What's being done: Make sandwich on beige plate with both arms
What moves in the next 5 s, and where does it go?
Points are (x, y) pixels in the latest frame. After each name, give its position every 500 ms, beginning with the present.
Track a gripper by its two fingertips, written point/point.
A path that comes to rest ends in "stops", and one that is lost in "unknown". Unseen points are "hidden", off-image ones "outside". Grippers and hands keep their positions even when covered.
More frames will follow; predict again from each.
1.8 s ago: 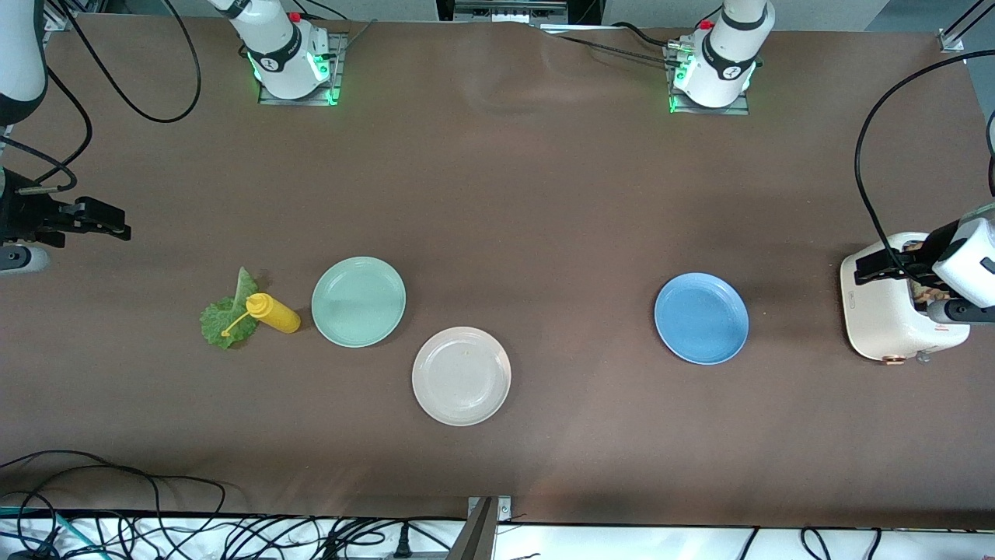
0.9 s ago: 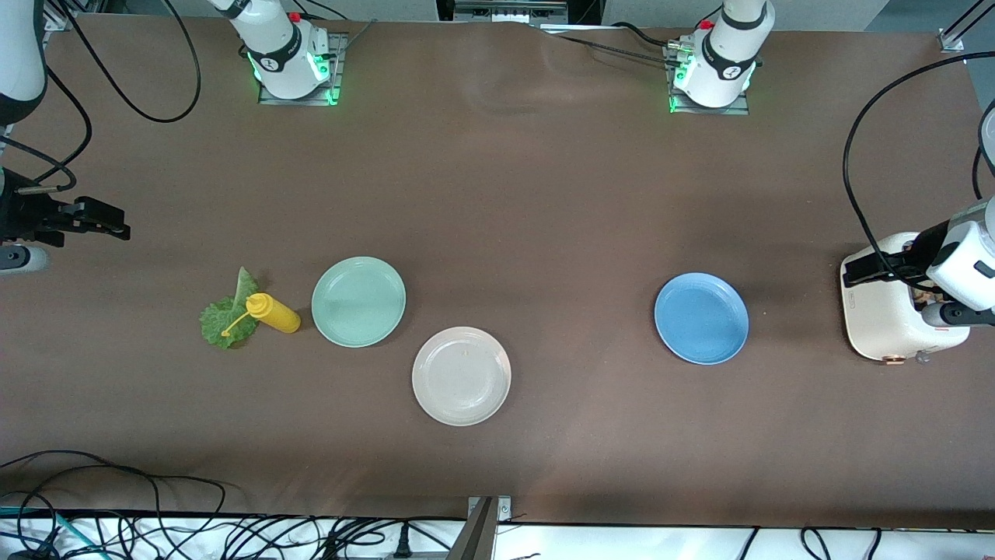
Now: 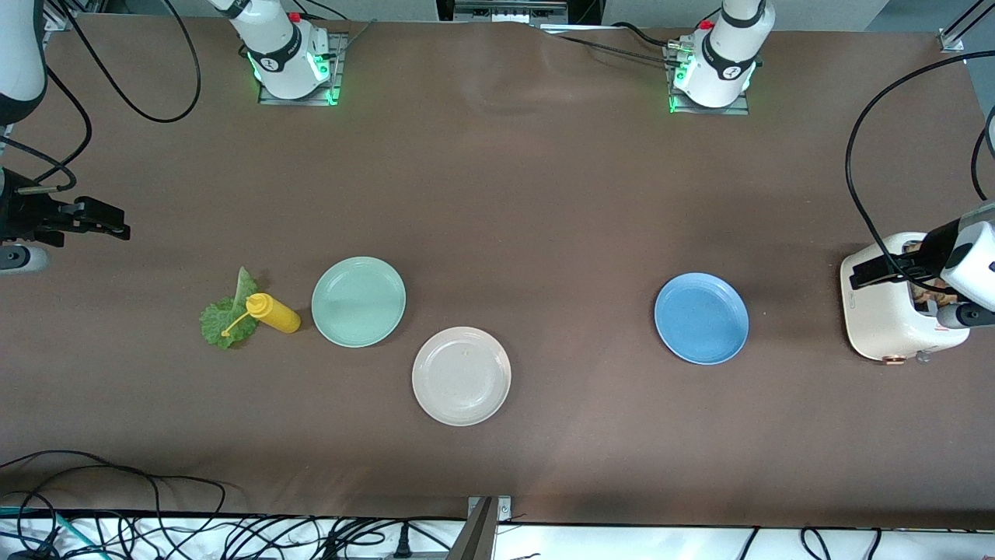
robot's left gripper: (854, 283)/(911, 278) (854, 283)/(911, 278) (847, 283)/(904, 279) (845, 283)/(902, 279) (844, 284)/(901, 280) (845, 284)/(901, 280) (844, 283)/(901, 280) (844, 283)/(901, 279) (859, 281)/(915, 278) (889, 276)/(947, 275) (912, 274)/(965, 273)

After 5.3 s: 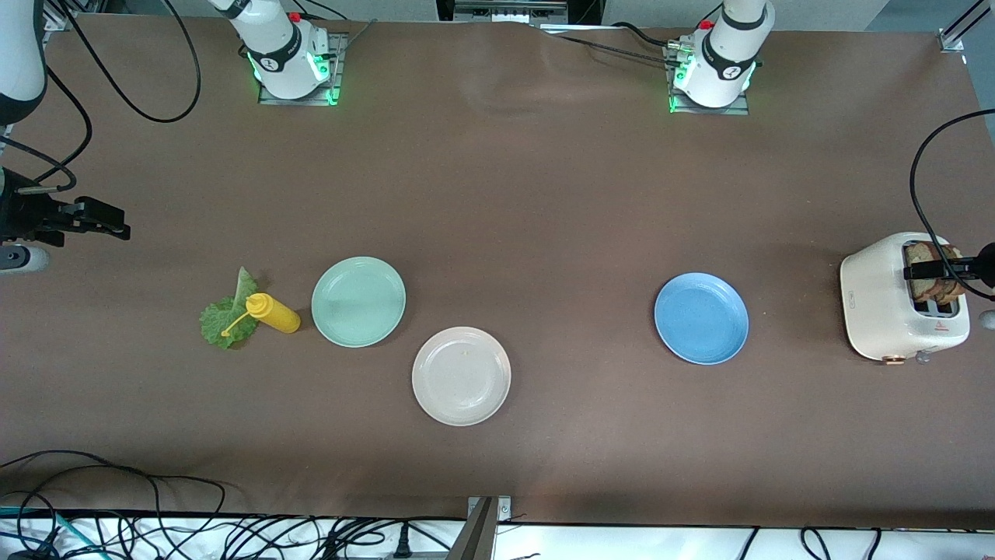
slice of bread: (931, 275) (931, 275) (931, 275) (931, 275) (931, 275) (931, 275) (932, 276) (933, 276) (925, 280) (849, 295) (703, 321)
robot's left gripper: (907, 274)/(955, 273) (898, 273)/(945, 273) (900, 272)/(947, 272) (900, 273)/(947, 273) (902, 272)/(950, 272) (905, 271)/(954, 270) (911, 271)/(933, 271) (923, 273)/(930, 273) (950, 273)/(955, 273) (849, 278)/(854, 278) (678, 291)/(682, 289)

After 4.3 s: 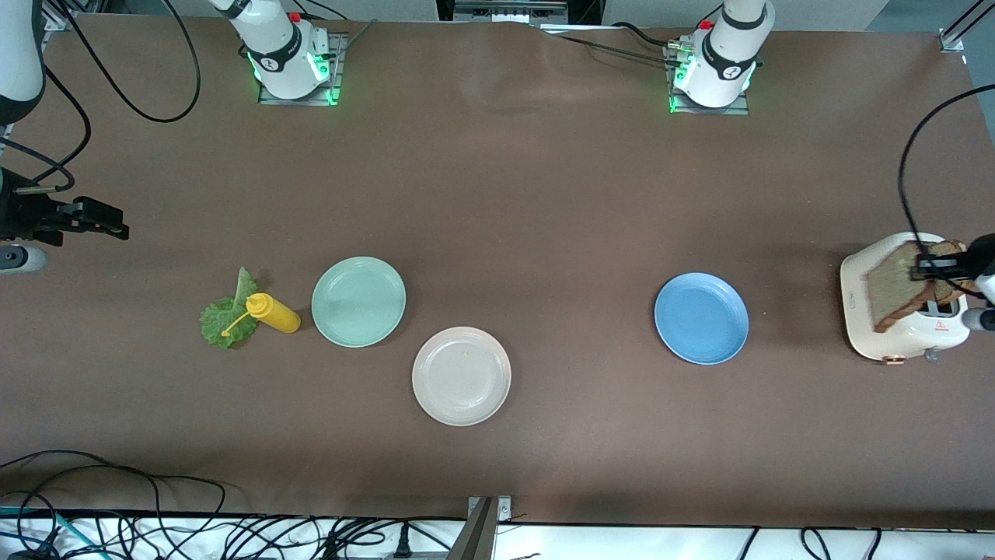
slice of bread: (911, 285) (764, 310) (618, 336) (486, 357) (453, 354) (456, 356) stops
robot's left gripper: (911, 274)/(916, 274) (746, 276)/(751, 275) (582, 327)/(586, 325) (485, 342)/(488, 341) (457, 337)/(460, 336) (463, 340)/(466, 338) (465, 341)/(484, 328) (484, 341)/(513, 319) (568, 353)/(601, 327) (691, 336)/(732, 313) (793, 311)/(849, 302)
robot's right gripper: (63, 240)/(123, 234) (63, 240)/(123, 234) (62, 240)/(122, 234) (62, 239)/(122, 234) (61, 239)/(121, 234) (60, 239)/(120, 234) (55, 238)/(115, 234) (56, 239)/(113, 236) (76, 246)/(130, 242) (113, 274)/(163, 269) (140, 311)/(186, 306)

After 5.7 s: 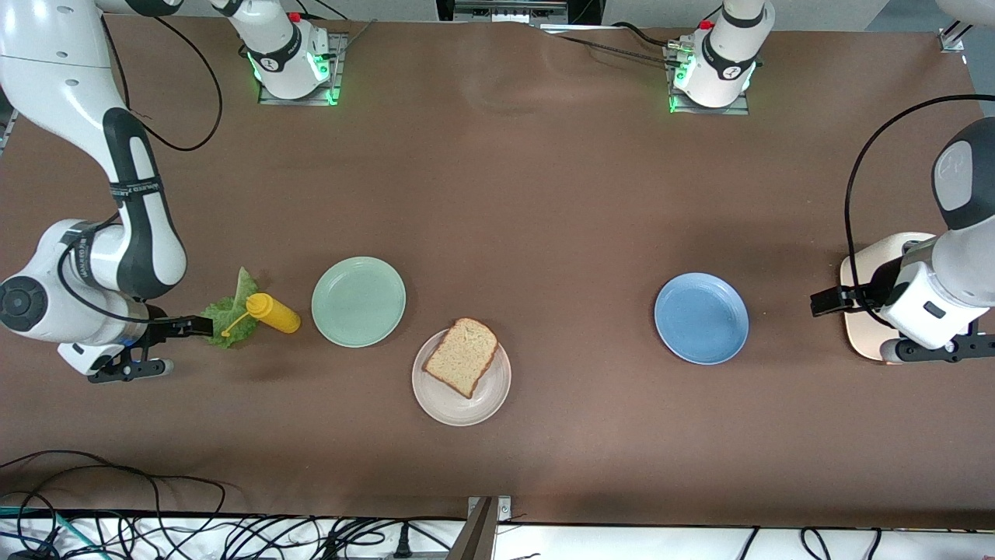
green lettuce leaf: (230, 314) (230, 314) (230, 314) (229, 312) (224, 304) (198, 276) (199, 256) (283, 270) (392, 321) (438, 355) (463, 361)
robot's left gripper: (815, 309)/(872, 306) (841, 311)/(898, 304) stops
robot's right gripper: (165, 337)/(208, 332) (194, 334)/(235, 329) (202, 325)/(241, 320) (216, 324)/(236, 321) (210, 318)/(213, 317) (189, 289)/(192, 288) (170, 269)/(173, 268) (269, 283)/(272, 283) (390, 336)/(393, 337) (429, 375)/(431, 376) (447, 370)/(449, 371)

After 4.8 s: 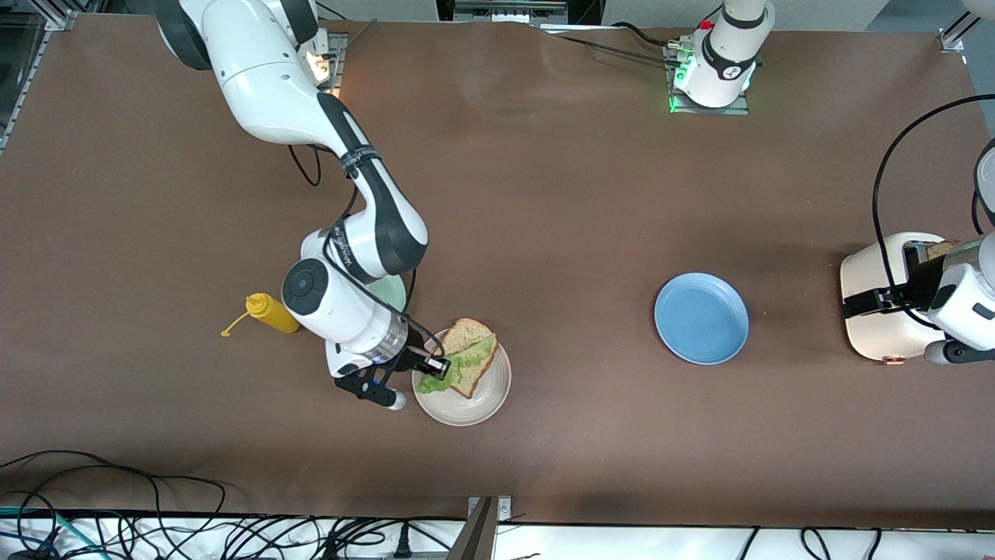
robot's left gripper: (846, 311)/(902, 304) (847, 311)/(903, 304) (845, 311)/(900, 304) (845, 311)/(901, 304) (845, 311)/(901, 304) (844, 311)/(900, 304) (844, 311)/(900, 304) (844, 311)/(899, 304) (842, 311)/(897, 304) (832, 311)/(887, 305) (826, 311)/(881, 305)
robot's right gripper: (439, 374)/(442, 375) (449, 367)/(452, 368) (447, 366)/(456, 369) (425, 360)/(462, 370) (403, 356)/(445, 363) (329, 342)/(374, 337) (231, 302)/(271, 275) (165, 299)/(188, 255) (166, 302)/(173, 254) (205, 314)/(207, 271) (246, 330)/(248, 290)

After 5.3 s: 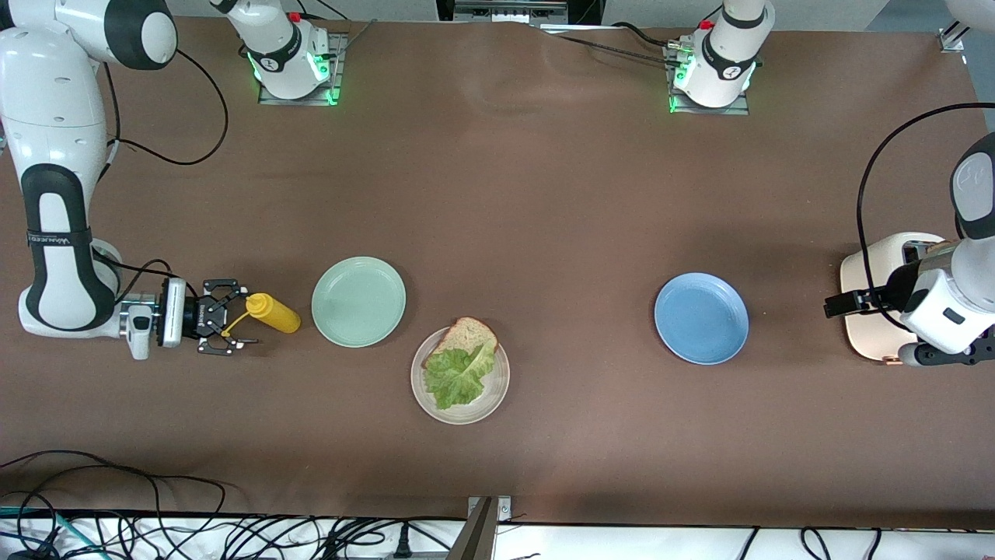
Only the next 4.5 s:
yellow mustard bottle: (274, 313) (277, 321) (279, 329) (276, 335) (301, 329) (331, 315) (350, 312) (371, 319) (375, 320) (340, 325)
robot's left gripper: (828, 311)/(883, 305) (827, 310)/(882, 304) (830, 309)/(885, 303) (859, 300)/(914, 294) (926, 275)/(982, 271) (952, 261)/outside (948, 255)/outside (950, 261)/outside (941, 273)/(987, 268) (939, 272)/(980, 267)
robot's right gripper: (258, 338)/(260, 297) (279, 347)/(283, 305) (294, 344)/(296, 320) (280, 339)/(282, 328) (287, 323)/(291, 313) (318, 309)/(323, 299) (351, 316)/(355, 306) (358, 324)/(361, 314) (358, 324)/(361, 315) (347, 332)/(351, 322)

